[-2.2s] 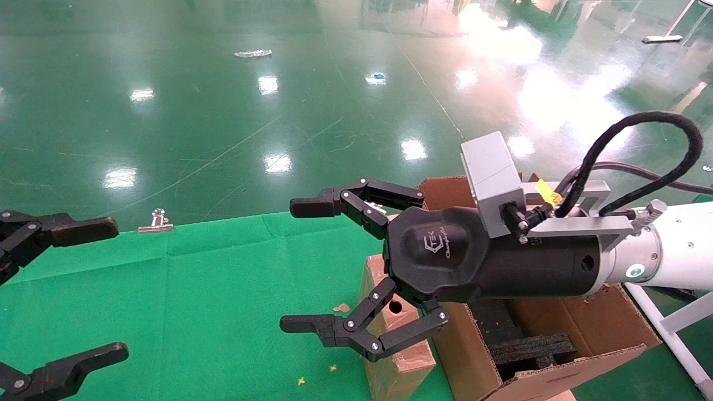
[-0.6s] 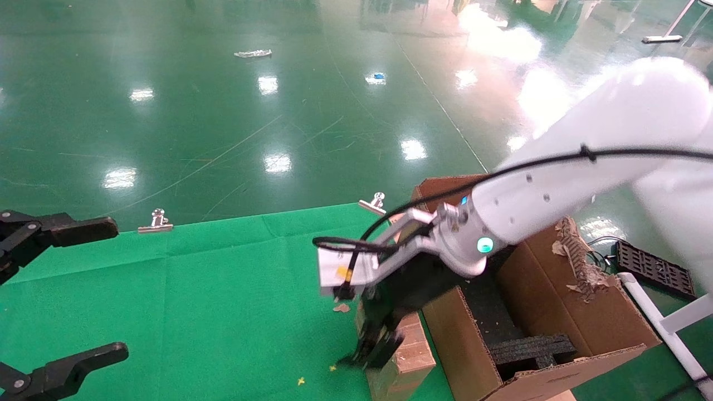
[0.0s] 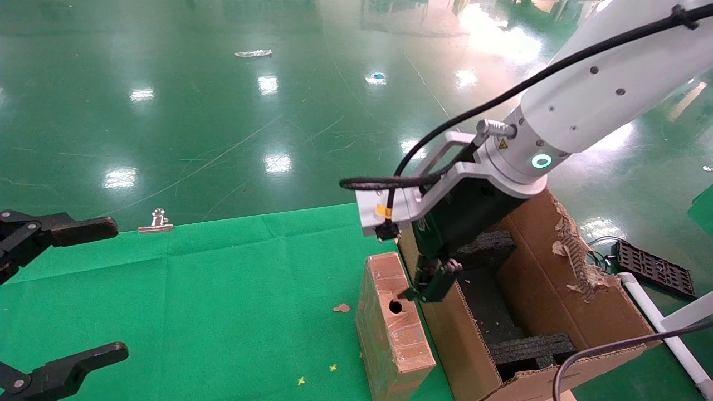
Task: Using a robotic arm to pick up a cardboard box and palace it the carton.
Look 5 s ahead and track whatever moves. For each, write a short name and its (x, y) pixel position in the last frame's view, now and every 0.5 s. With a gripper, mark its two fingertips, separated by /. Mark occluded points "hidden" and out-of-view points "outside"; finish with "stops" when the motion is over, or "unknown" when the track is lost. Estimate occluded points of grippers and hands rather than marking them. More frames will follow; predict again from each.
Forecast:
small taped cardboard box: (394, 329) (394, 329) (394, 329) (394, 329) (389, 297) (382, 258) (375, 218) (477, 192) (555, 196) (556, 239) (555, 276)
robot's left gripper: outside/(25, 282) outside/(25, 282) outside/(25, 282) outside/(25, 282) outside/(26, 282) (39, 396)/(34, 287) (56, 365)/(52, 303) (62, 340)/(61, 321) (62, 333)/(62, 327) (62, 343)/(60, 319) (52, 373)/(48, 298)
robot's right gripper: (395, 306)/(383, 252) (411, 327)/(401, 273) (384, 323)/(412, 288) (371, 324)/(406, 301) (375, 335)/(409, 312) (384, 338)/(409, 321) (380, 255)/(391, 249) (483, 141)/(491, 138) (550, 207)/(558, 205) (564, 252)/(572, 251) (554, 275)/(562, 274)

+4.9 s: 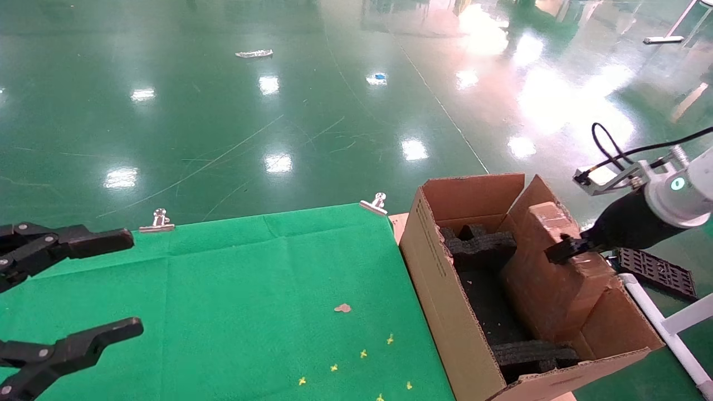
small taped cardboard box: (557, 274) (549, 284) (543, 292) (539, 295) (516, 309) stops
robot's left gripper: (55, 366)/(51, 302) (38, 397)/(34, 286) outside/(26, 282) stops
robot's right gripper: (557, 270)/(564, 269) (546, 293)/(553, 292) (546, 299)/(554, 298) (544, 297)/(557, 294) (533, 266)/(559, 261) (527, 160)/(561, 149) (479, 143)/(510, 126) (395, 185)/(418, 160) (335, 231)/(351, 190) (302, 284)/(310, 217) (298, 331)/(300, 237)

